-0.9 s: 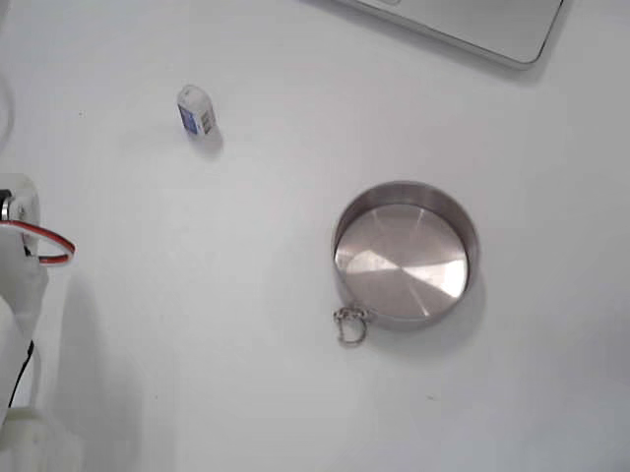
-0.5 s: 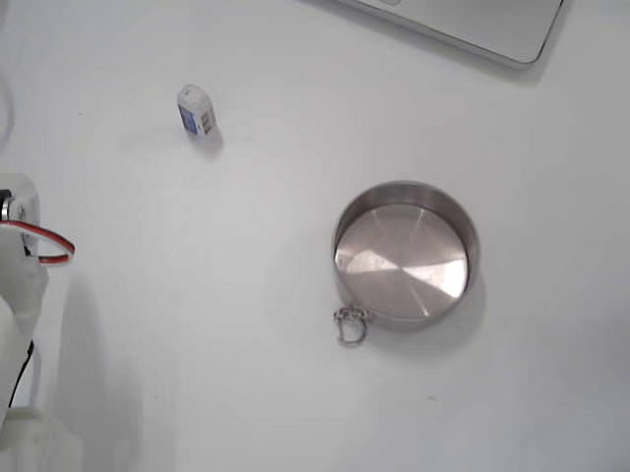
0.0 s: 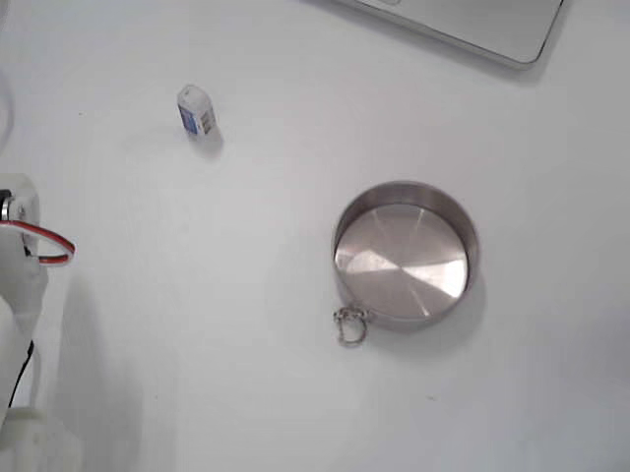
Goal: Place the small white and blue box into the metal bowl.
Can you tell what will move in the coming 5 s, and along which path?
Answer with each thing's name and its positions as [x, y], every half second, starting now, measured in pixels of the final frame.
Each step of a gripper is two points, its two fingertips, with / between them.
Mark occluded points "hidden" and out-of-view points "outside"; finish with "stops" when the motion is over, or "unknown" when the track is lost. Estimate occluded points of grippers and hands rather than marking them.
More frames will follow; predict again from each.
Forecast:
white robot gripper: outside outside outside outside outside outside [178, 113]/[201, 120] [175, 126]/[225, 141] [175, 116]/[241, 134] [178, 95]/[247, 113] [179, 85]/[241, 100]

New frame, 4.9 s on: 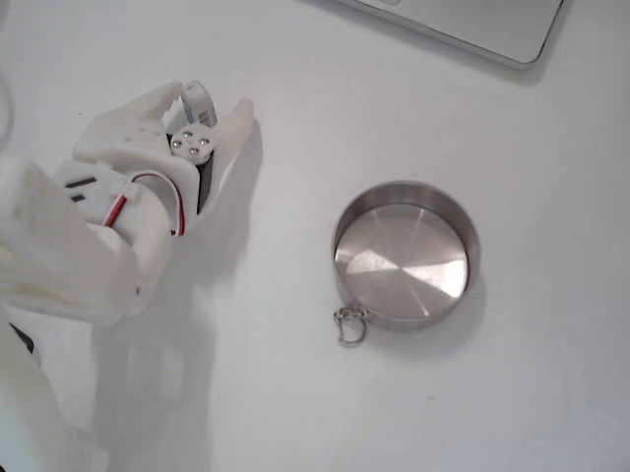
small white and blue box: [199, 106] [191, 104] [234, 114] [332, 176] [394, 219] [403, 234] [411, 248] [414, 254] stops
white robot gripper: [179, 86]/[247, 102] [179, 85]/[215, 92] [226, 91]/[257, 103] [331, 152]/[359, 171] [394, 189]/[420, 211] outside outside outside outside outside outside

